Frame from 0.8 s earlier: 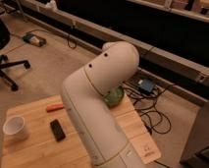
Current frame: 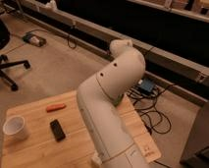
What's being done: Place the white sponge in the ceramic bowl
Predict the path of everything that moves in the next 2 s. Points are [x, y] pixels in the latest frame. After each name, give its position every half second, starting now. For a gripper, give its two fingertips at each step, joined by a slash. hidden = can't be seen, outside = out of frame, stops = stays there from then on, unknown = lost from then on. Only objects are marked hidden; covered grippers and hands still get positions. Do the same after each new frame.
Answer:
robot's right gripper: [121, 78]/[124, 81] [113, 77]/[121, 85] [109, 85]/[111, 87] [116, 83]/[120, 87] [112, 79]/[122, 90]

